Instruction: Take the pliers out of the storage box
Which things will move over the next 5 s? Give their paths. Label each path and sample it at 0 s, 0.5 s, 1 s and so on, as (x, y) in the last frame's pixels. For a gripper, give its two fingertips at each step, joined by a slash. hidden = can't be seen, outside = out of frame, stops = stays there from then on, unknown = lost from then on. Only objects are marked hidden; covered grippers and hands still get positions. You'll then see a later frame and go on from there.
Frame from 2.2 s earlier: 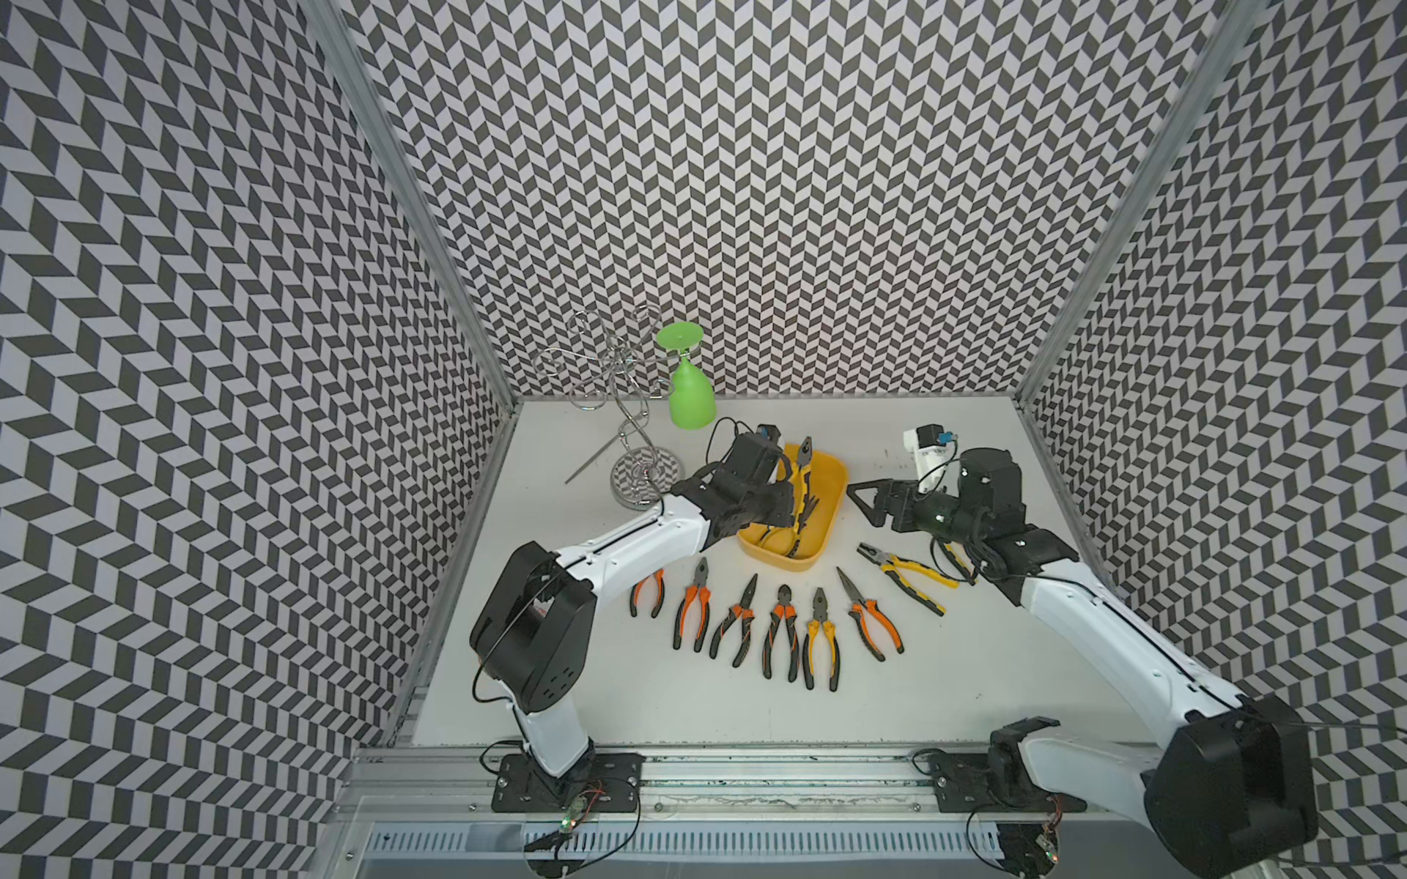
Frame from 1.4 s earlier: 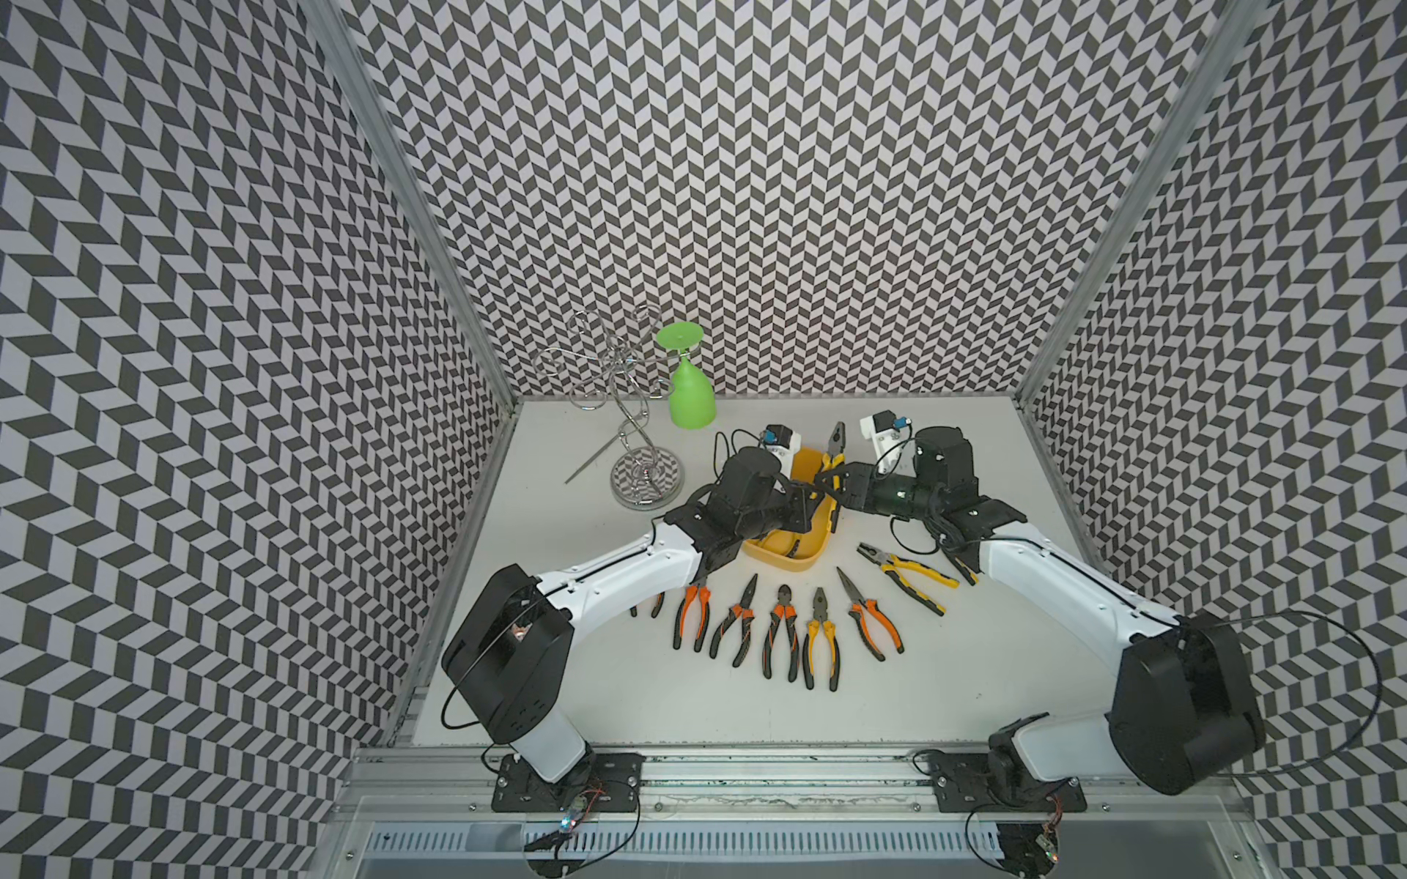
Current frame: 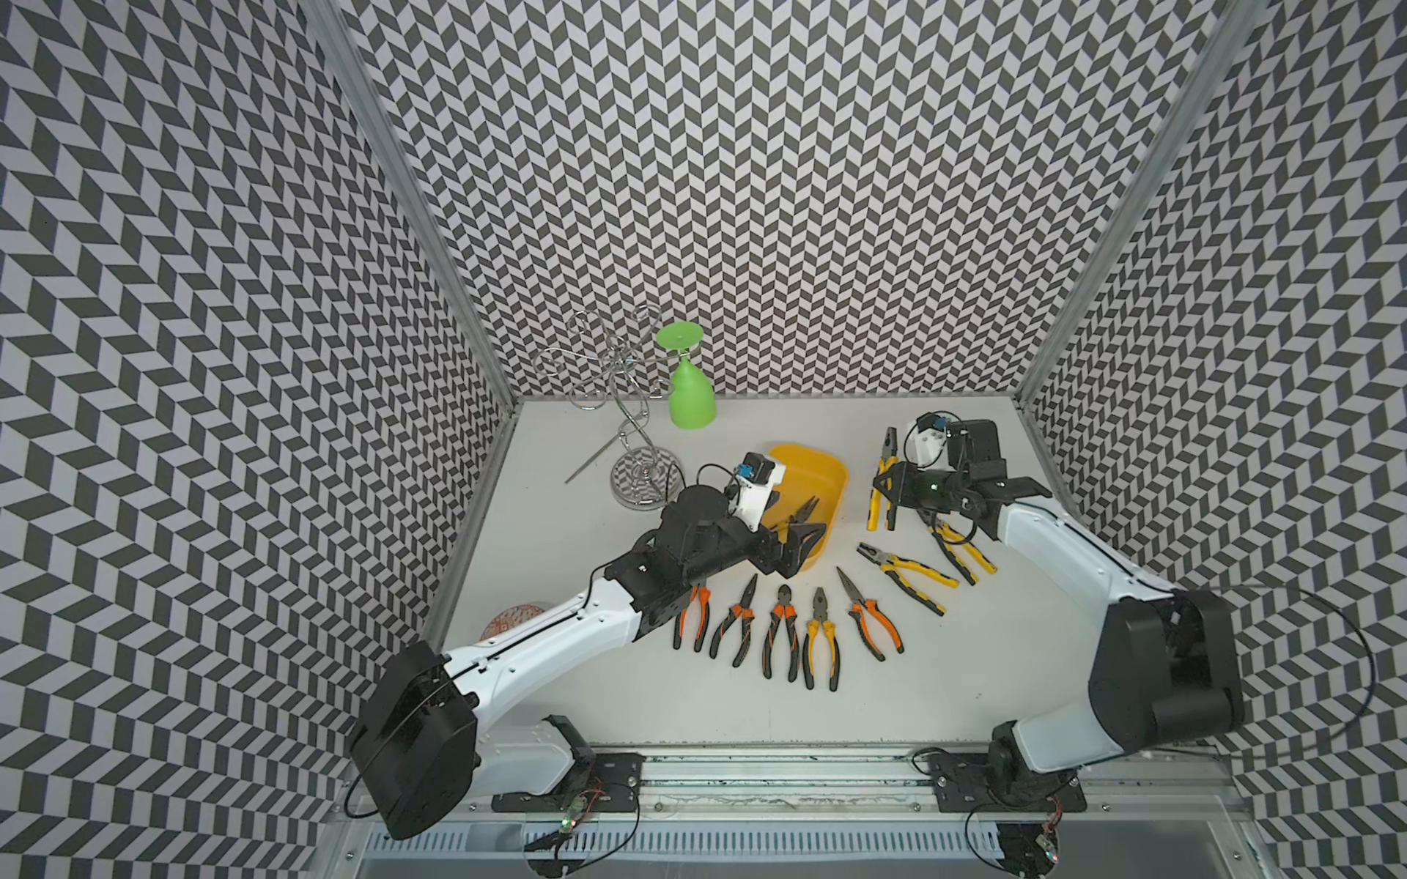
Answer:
yellow-black long-nose pliers: (796, 525) (796, 525) (796, 525) (796, 525) (796, 525) (796, 525) (796, 525) (796, 525) (791, 497) (831, 475) (846, 480)
robot's left gripper: (779, 496)/(824, 528) (777, 498)/(817, 545) (766, 498)/(808, 544) (738, 483)/(786, 510) (763, 484)/(790, 504) (775, 499)/(787, 517) (776, 518)/(784, 532) (781, 524)/(783, 529) (777, 493)/(781, 498) (817, 475)/(823, 480) (834, 484)/(839, 489)
robot's right gripper: (876, 481)/(884, 483) (867, 486)/(874, 489) (873, 488)/(887, 495) (886, 481)/(915, 492) (880, 487)/(910, 493) (884, 497)/(915, 501) (886, 499)/(918, 502) (886, 496)/(918, 499) (872, 483)/(895, 489) (829, 479)/(848, 481) (830, 473)/(844, 478)

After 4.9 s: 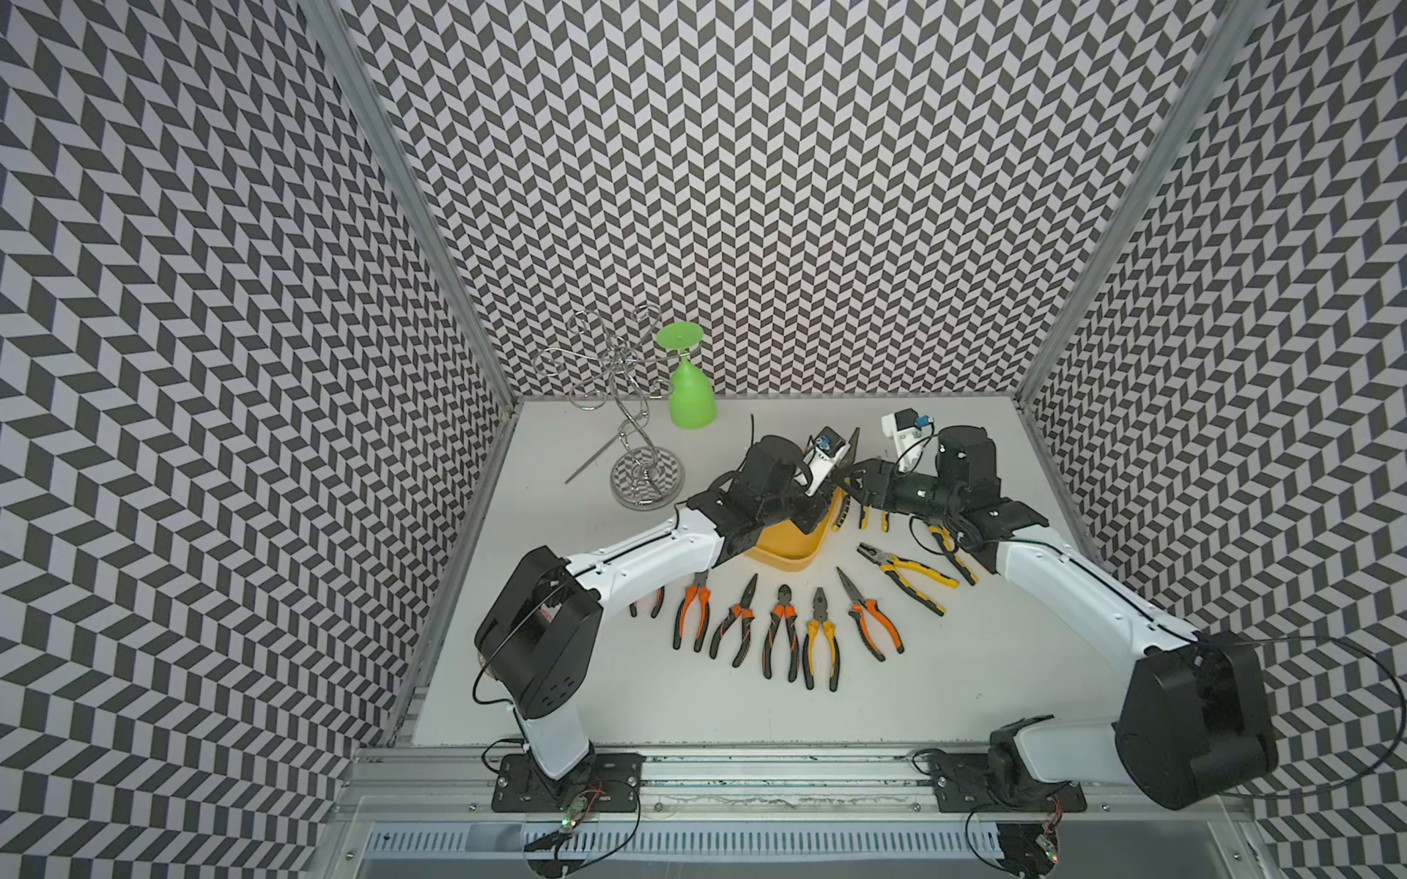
yellow-black long-nose pliers: (844, 479) (851, 483) (908, 466) (954, 464) (982, 486) (989, 516) stops
robot's left gripper: (829, 480)/(834, 485) (835, 486)/(840, 491) (802, 463)/(847, 504) (793, 484)/(835, 526) (795, 487)/(837, 532) (807, 509)/(845, 562) (805, 506)/(843, 560) (779, 507)/(818, 557) (637, 483)/(691, 502) (571, 521)/(628, 522) (566, 503)/(620, 502)
robot's right gripper: (830, 475)/(844, 479) (838, 475)/(843, 477) (889, 459)/(895, 463) (947, 440)/(953, 445) (996, 463)/(1005, 463) (988, 510)/(996, 508) (969, 515)/(992, 510) (938, 472)/(987, 474) (939, 485)/(997, 498) (955, 496)/(1013, 514) (950, 503)/(1007, 515)

